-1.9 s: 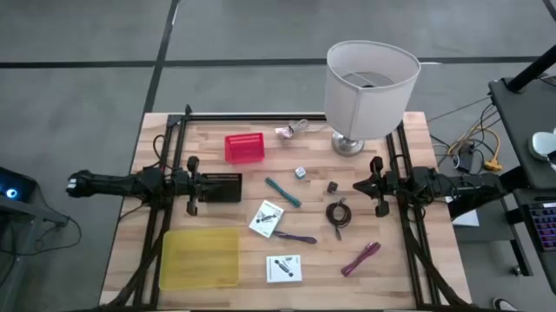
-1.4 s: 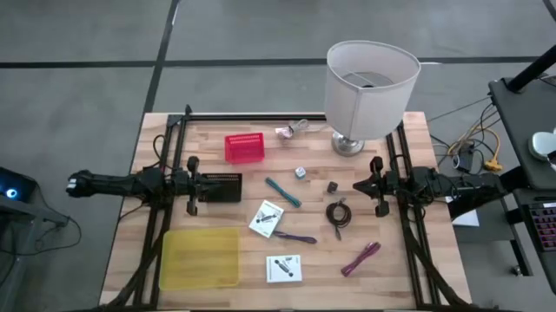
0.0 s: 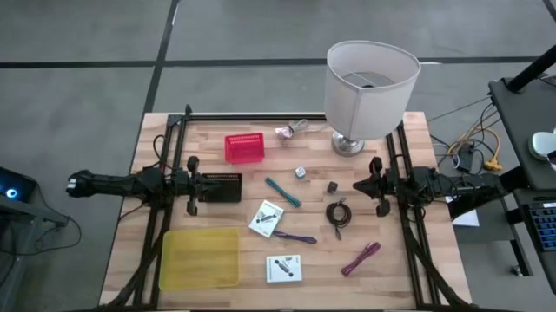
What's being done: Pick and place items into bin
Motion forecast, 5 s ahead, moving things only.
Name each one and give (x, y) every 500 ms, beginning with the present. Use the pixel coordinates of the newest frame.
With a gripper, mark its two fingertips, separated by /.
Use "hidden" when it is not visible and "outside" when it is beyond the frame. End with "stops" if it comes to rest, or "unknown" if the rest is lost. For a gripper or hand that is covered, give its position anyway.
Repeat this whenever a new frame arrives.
small black charger: (332, 187) (332, 187) (332, 187) (332, 187) (332, 187) (332, 187) (331, 187) (330, 186) (311, 186) (287, 186) (276, 193)
robot's left gripper: (220, 186)/(220, 186) (217, 180)/(217, 180) (211, 162)/(210, 168) (208, 155)/(204, 165) (208, 155)/(205, 165) (209, 156)/(206, 166) (209, 156)/(206, 166) (210, 156)/(207, 167) (215, 160)/(212, 169) (239, 175)/(238, 185) (266, 184)/(265, 196)
robot's right gripper: (352, 186)/(352, 186) (358, 174)/(358, 174) (353, 170)/(352, 166) (335, 189)/(338, 180) (335, 195)/(339, 185) (332, 191)/(337, 182) (329, 191)/(334, 182) (328, 190)/(331, 184) (300, 185)/(303, 179) (282, 190)/(283, 184) (272, 204)/(272, 197)

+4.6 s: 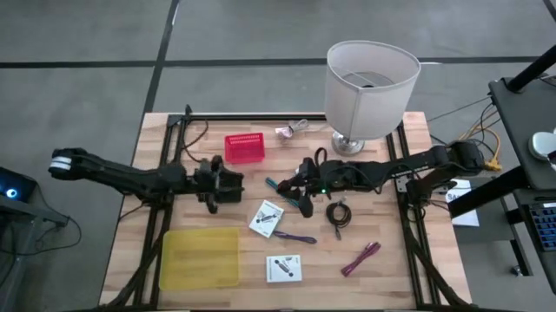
small black charger: (282, 186) (274, 195) (273, 197) (273, 197) (271, 197) (271, 197) (272, 197) (272, 195) (267, 181) (251, 153) (243, 148)
robot's left gripper: (245, 175)/(244, 186) (268, 186)/(267, 198) (271, 191)/(270, 203) (272, 191)/(270, 201) (272, 190)/(270, 200) (272, 189)/(271, 199) (275, 190)/(273, 199) (275, 191)/(274, 198) (272, 177)/(272, 183) (248, 144)/(251, 149) (240, 137)/(245, 142)
robot's right gripper: (279, 193)/(280, 187) (270, 204)/(271, 198) (271, 205)/(271, 198) (271, 205)/(271, 198) (269, 203)/(270, 196) (268, 201)/(269, 194) (268, 202)/(269, 195) (269, 202)/(269, 194) (274, 207)/(275, 197) stops

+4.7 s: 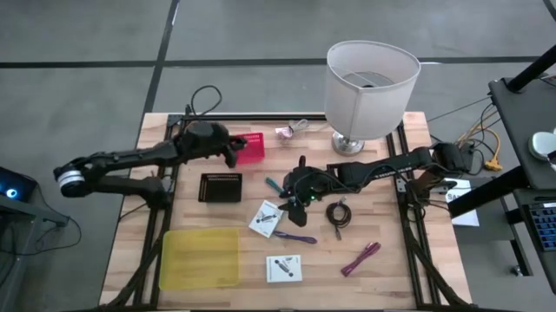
small black charger: (241, 141) (245, 152) (254, 155) (254, 155) (254, 155) (254, 155) (254, 155) (254, 155) (254, 155) (254, 155) hidden
white and teal charger: hidden hidden (300, 172) (300, 172) (300, 172) (300, 172) (300, 171) (298, 170) (285, 164) (263, 150) (254, 144)
robot's left gripper: (242, 137)/(245, 141) (239, 136)/(247, 145) (235, 128)/(245, 137) (228, 120)/(237, 130) stops
robot's right gripper: (278, 207)/(279, 198) (280, 205)/(281, 197) (300, 180)/(308, 174) (298, 182)/(312, 172) (296, 179)/(310, 168) (297, 177)/(306, 170) (298, 175)/(302, 171) (297, 174)/(301, 170) (279, 164)/(282, 160) (258, 153)/(261, 149) (250, 146)/(254, 142)

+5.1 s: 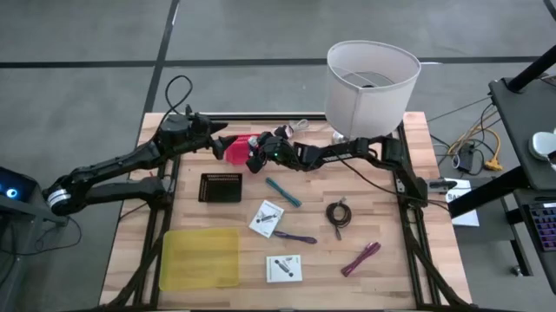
teal bundled cable: (283, 192) (283, 192) (283, 192) (283, 192) (270, 177) (257, 162) (250, 151) (250, 149) (250, 149) (230, 180) (207, 214)
robot's left gripper: (228, 122)/(237, 133) (228, 122)/(236, 132) (228, 125)/(236, 136) (228, 125)/(236, 136) (228, 125)/(236, 136) (233, 138)/(232, 151) (228, 127)/(222, 142) (246, 125)/(240, 139) (247, 130)/(246, 133) (236, 150)/(235, 151) (214, 208)/(213, 209)
robot's right gripper: (250, 144)/(255, 140) (246, 150)/(255, 140) (274, 188)/(278, 178) (287, 202)/(290, 192) (290, 197)/(291, 196) (263, 180)/(264, 180) (256, 160)/(256, 160) (256, 159)/(256, 158) (256, 158)/(256, 158) (265, 188)/(265, 181) (269, 190)/(270, 184)

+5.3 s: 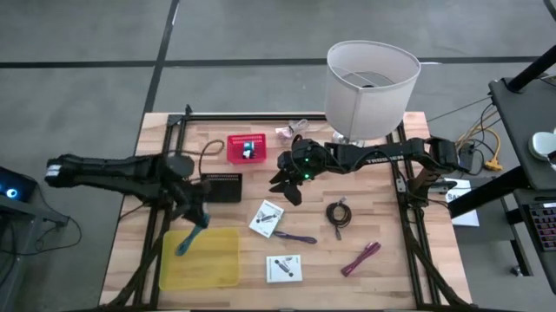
teal bundled cable: (192, 235) (194, 241) (204, 244) (214, 250) stops
black coiled cable: (339, 216) (339, 216) (339, 216) (340, 216) (341, 216) (342, 216) (342, 215) (327, 216) (321, 215) stops
robot's left gripper: (206, 227)/(205, 228) (207, 239)/(205, 243) (200, 244)/(197, 248) (188, 249)/(186, 251) (189, 248)/(187, 251) stops
robot's right gripper: (269, 190)/(270, 184) (269, 190)/(270, 184) (293, 201)/(294, 195) (327, 213)/(327, 205) (329, 222)/(331, 214) (333, 223)/(335, 216) (336, 222)/(336, 221) (327, 223)/(327, 223) (310, 212)/(310, 212) (320, 208)/(321, 200) (321, 211)/(322, 198)

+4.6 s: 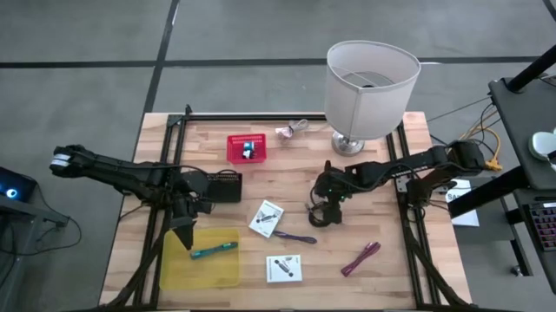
black coiled cable: (320, 215) (320, 215) (321, 214) (298, 212) (276, 178) (270, 168) (271, 168) (271, 170) (259, 184) (233, 212) (209, 242)
robot's left gripper: (191, 247)/(189, 250) (192, 247)/(190, 250) (194, 246)/(192, 249) (219, 233)/(214, 239) (246, 181)/(246, 192) (257, 169)/(259, 180) (268, 167)/(270, 177) (269, 170)/(269, 170) (256, 175)/(256, 175) (220, 224)/(220, 224) (202, 248)/(201, 250)
robot's right gripper: (320, 207)/(321, 197) (321, 212)/(322, 200) (322, 214)/(323, 207) (301, 207)/(301, 206) (279, 165)/(279, 165) (277, 160)/(277, 160) (277, 159)/(277, 159) (276, 162)/(276, 162) (274, 181)/(277, 172) (275, 184)/(280, 171) (277, 187)/(282, 173)

